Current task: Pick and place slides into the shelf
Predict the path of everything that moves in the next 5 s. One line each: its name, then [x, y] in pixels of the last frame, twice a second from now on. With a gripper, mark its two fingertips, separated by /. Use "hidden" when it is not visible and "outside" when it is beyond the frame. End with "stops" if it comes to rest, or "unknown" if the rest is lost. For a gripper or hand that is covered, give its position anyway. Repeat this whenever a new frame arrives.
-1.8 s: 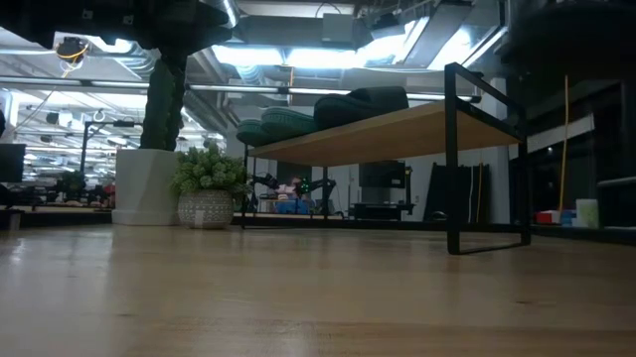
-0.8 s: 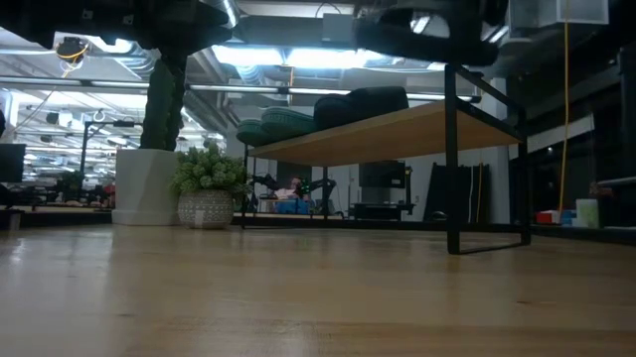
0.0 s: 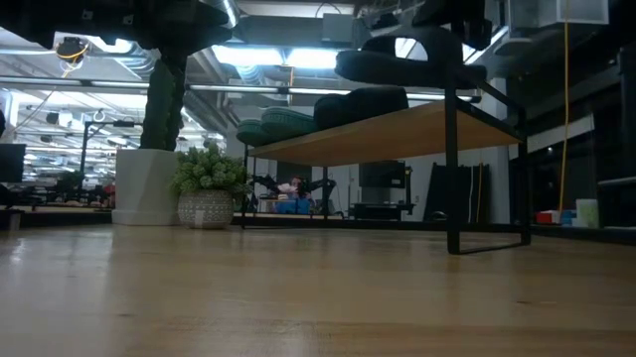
black slide sandal: [411, 61] [419, 74] [425, 85] [426, 89] stops
robot's left gripper: [231, 33]/[228, 21] [231, 33]/[227, 21] [231, 33]/[227, 21] [231, 33]/[227, 21] [231, 33]/[228, 21] [231, 33]/[228, 21] [231, 33]/[228, 20] [232, 33]/[228, 21] [232, 33]/[228, 20] [232, 21]/[228, 9] [219, 10]/outside
robot's right gripper: [417, 36]/[417, 36] [425, 52]/[425, 52] [435, 64]/[435, 64] [435, 78]/[435, 78] [437, 79]/[440, 85] [435, 79]/[444, 92] [438, 77]/[447, 94] [437, 68]/[444, 83] [434, 68]/[441, 84] [416, 55]/[424, 73] [402, 46]/[402, 48]

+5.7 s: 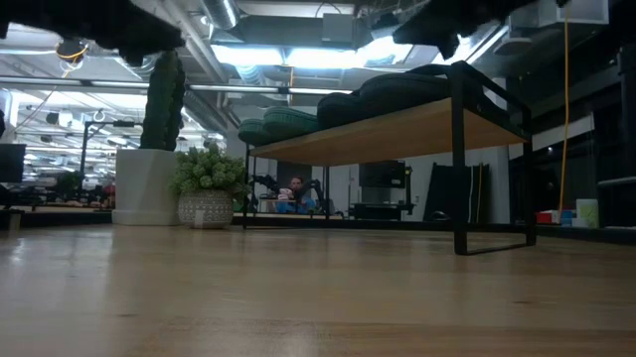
robot's left gripper: [186, 38]/[182, 31] [177, 38]/[172, 31] [172, 65]/[168, 59] [172, 85]/[166, 80] [168, 86]/[160, 80] stops
robot's right gripper: [393, 45]/[393, 47] [424, 56]/[423, 57] [425, 57]/[425, 59] [422, 56]/[422, 58] [451, 17]/[449, 19] [495, 38]/[492, 39] [517, 62]/[513, 63] [538, 59]/[534, 61] [538, 60]/[534, 62] [542, 65]/[537, 66] [542, 65]/[537, 66]

